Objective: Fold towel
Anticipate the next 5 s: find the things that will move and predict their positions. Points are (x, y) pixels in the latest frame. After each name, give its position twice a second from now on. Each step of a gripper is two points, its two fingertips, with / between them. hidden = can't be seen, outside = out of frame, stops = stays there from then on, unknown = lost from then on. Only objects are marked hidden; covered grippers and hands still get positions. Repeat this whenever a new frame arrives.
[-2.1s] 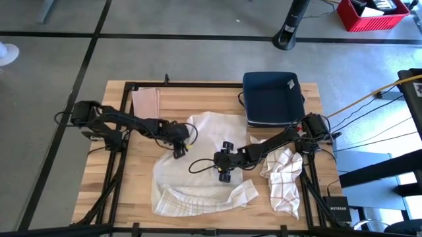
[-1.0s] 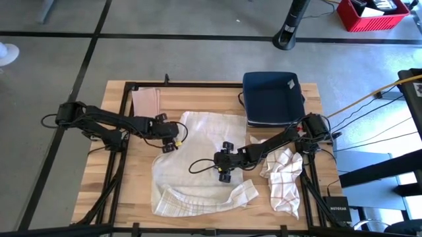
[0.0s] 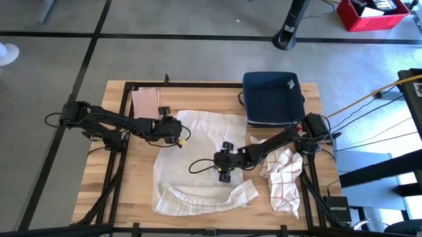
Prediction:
robot's left gripper: (176, 119)/(177, 120) (163, 109)/(163, 111) (167, 108)/(169, 114) (168, 136)/(170, 140) (167, 145)/(168, 150) (157, 114)/(161, 118) (158, 121)/(162, 125) (174, 132)/(176, 137) (170, 116)/(173, 121) (166, 118)/(169, 122) (159, 116)/(163, 120)

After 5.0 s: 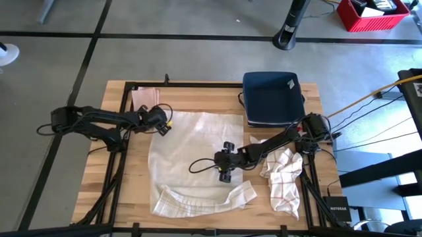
robot's left gripper: (159, 116)/(163, 120) (169, 113)/(173, 117) (175, 161)/(174, 167) (169, 185)/(167, 191) (173, 181)/(172, 188) (173, 186)/(173, 187) (172, 187)/(172, 188) (172, 188)/(172, 188) (172, 188)/(172, 188) (156, 196)/(156, 196) (143, 217)/(143, 217)
robot's right gripper: (216, 167)/(217, 159) (215, 164)/(216, 155) (221, 183)/(220, 174) (230, 195)/(230, 185) (234, 197)/(233, 187) (254, 190)/(254, 181) (254, 181)/(255, 175) (252, 182)/(254, 177) (248, 184)/(248, 183) (240, 184)/(240, 184) (246, 206)/(246, 206)

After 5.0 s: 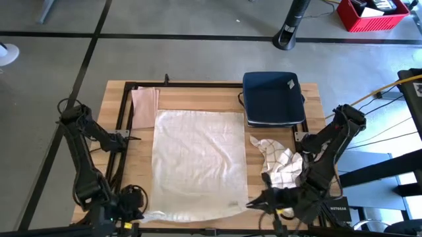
white checked towel: (199, 167) (199, 172) (198, 176) (199, 166) (199, 154) (199, 150) (199, 149) (199, 145) (198, 142) (198, 138) (198, 135)
robot's left gripper: (143, 217)/(143, 217) (137, 225)/(137, 225) outside (148, 201)/(148, 201) (153, 151)/(153, 151) (149, 129)/(149, 129) (156, 132)/(156, 132) (153, 118)/(153, 118) (156, 113)/(156, 113) (152, 107)/(152, 107) (156, 105)/(156, 105)
robot's right gripper: (246, 206)/(246, 206) (255, 226)/(255, 226) (254, 236)/(254, 236) (243, 197)/(243, 197) (244, 144)/(244, 144) (241, 127)/(241, 127) (243, 128)/(243, 128) (242, 116)/(242, 116) (241, 112)/(241, 112) (242, 105)/(242, 105) (241, 106)/(242, 106)

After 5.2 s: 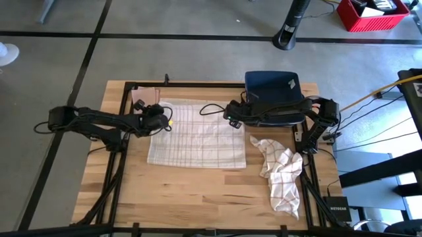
white checked towel: (198, 134) (198, 134) (199, 135) (199, 150) (198, 167) stops
robot's left gripper: (156, 105)/(157, 106) (158, 108)/(163, 113) (161, 138)/(165, 144) (156, 161)/(159, 167) (157, 183)/(158, 190) (161, 138)/(164, 146) (155, 132)/(159, 138) (157, 138)/(161, 143) (158, 139)/(160, 143) (159, 145)/(160, 145) (160, 145)/(160, 145)
robot's right gripper: (241, 106)/(242, 105) (239, 107)/(244, 100) (223, 145)/(224, 135) (228, 176)/(227, 165) (232, 188)/(229, 176) (231, 152)/(231, 141) (232, 140)/(233, 131) (230, 141)/(230, 132) (231, 140)/(231, 131) (231, 143)/(231, 133) (231, 141)/(231, 135)

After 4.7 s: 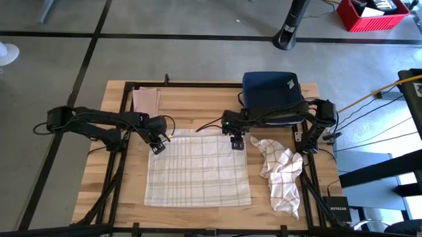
robot's left gripper: (159, 145)/(160, 145) (160, 145)/(160, 145) (162, 144)/(162, 145) (160, 143)/(160, 143) (160, 136)/(161, 138) (159, 132)/(162, 135) (159, 136)/(161, 139) (159, 137)/(160, 139) (158, 137)/(158, 137) (156, 152)/(156, 152) (160, 122)/(160, 122)
robot's right gripper: (231, 141)/(231, 133) (233, 141)/(233, 137) (234, 141)/(234, 140) (233, 141)/(233, 140) (233, 141)/(233, 141) (232, 141)/(232, 141) (231, 141)/(231, 141) (230, 141)/(230, 141) (234, 141)/(234, 140) (238, 163)/(238, 163) (240, 131)/(240, 130)

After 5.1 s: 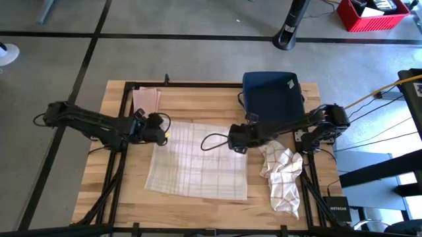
robot's left gripper: (159, 122)/(159, 122) (160, 122)/(161, 122) (159, 124)/(163, 128) (159, 154)/(161, 159) (149, 163)/(152, 167) (161, 164)/(162, 169) (164, 153)/(165, 160) (160, 150)/(160, 159) (158, 152)/(159, 161) stops
robot's right gripper: (240, 130)/(240, 130) (241, 127)/(241, 126) (240, 130)/(243, 124) (225, 167)/(226, 158) (235, 169)/(237, 161) (224, 171)/(224, 162) (222, 162)/(222, 154) (229, 159)/(228, 151) (236, 159)/(235, 151) (239, 161)/(238, 153) (242, 159)/(242, 152)

